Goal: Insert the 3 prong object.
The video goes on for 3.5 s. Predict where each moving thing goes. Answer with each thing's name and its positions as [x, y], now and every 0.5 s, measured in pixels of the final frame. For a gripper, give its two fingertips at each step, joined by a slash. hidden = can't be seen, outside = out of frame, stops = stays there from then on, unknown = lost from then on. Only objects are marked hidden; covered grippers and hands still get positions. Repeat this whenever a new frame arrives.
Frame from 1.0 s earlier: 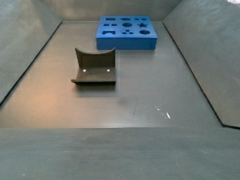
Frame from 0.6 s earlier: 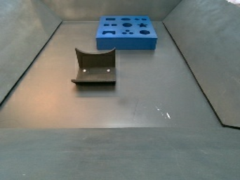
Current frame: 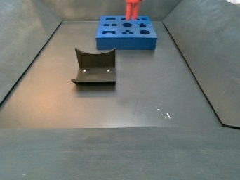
red three-prong peg: [133, 3] [132, 14] [131, 16] [128, 16] [130, 17] [129, 17] [130, 23] [130, 28]
robot gripper: outside [125, 13]/[141, 14] [123, 15]/[140, 16] [120, 15]/[137, 17] [122, 15]/[139, 17] [121, 15]/[138, 18] [123, 22]/[139, 23] [123, 27]/[139, 29]

